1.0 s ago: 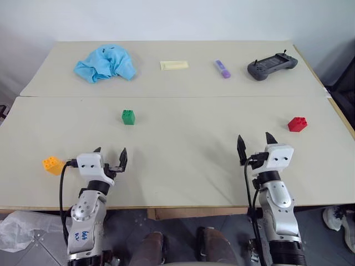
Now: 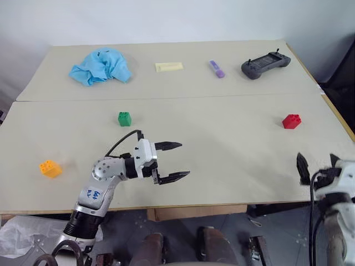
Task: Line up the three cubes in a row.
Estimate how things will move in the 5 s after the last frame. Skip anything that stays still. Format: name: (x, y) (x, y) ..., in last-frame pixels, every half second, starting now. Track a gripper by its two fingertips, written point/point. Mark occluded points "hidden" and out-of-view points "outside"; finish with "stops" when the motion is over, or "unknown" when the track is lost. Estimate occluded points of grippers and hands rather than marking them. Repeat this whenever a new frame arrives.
red cube: (291, 121) (296, 123) (290, 121) (221, 136) (204, 157) (204, 157) (204, 157) (206, 157) stops
green cube: (124, 119) (127, 118) (127, 118) (127, 118) (128, 117) (128, 117) (129, 117) (131, 117) (134, 117) (144, 120) (166, 147)
orange cube: (50, 169) (53, 167) (53, 167) (53, 167) (54, 166) (53, 166) (53, 166) (56, 164) stops
left gripper: (182, 145)/(190, 172) (180, 149)/(189, 176) (177, 146)/(187, 172) (164, 146)/(176, 170) (157, 150)/(170, 173) (133, 156)/(150, 173) (82, 160)/(108, 164) (109, 120)/(134, 125) (126, 114)/(148, 115) (142, 116)/(153, 123) (168, 141)/(171, 153)
right gripper: (299, 152)/(331, 154) (285, 121)/(307, 119) (286, 121)/(298, 117) (218, 141)/(225, 130) (204, 162)/(206, 149) (211, 165)/(210, 142) (208, 152)/(216, 127) (218, 153)/(229, 128) (219, 155)/(231, 130) (225, 156)/(238, 131) (234, 163)/(247, 139)

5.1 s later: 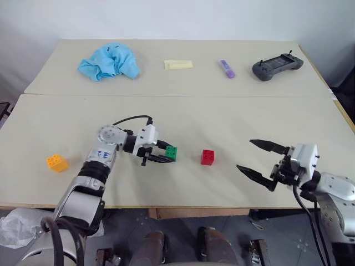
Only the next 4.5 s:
orange cube: (57, 163) (59, 162) (58, 162) (58, 162) (60, 160) (70, 149) (113, 138) (147, 151) stops
left gripper: (174, 147)/(175, 160) (182, 144)/(181, 161) (131, 151)/(140, 163) (69, 166)/(91, 166) (40, 168)/(66, 161) (59, 150)/(80, 147) (112, 132)/(124, 140) (151, 144)/(153, 158) (138, 140)/(139, 158) (117, 132)/(119, 155)
right gripper: (236, 165)/(250, 141) (240, 171)/(254, 146) (227, 170)/(237, 141) (213, 171)/(218, 138) (205, 171)/(208, 137) (207, 170)/(211, 138) (218, 171)/(226, 141) (230, 175)/(241, 147) (235, 175)/(244, 146) (237, 171)/(242, 141)

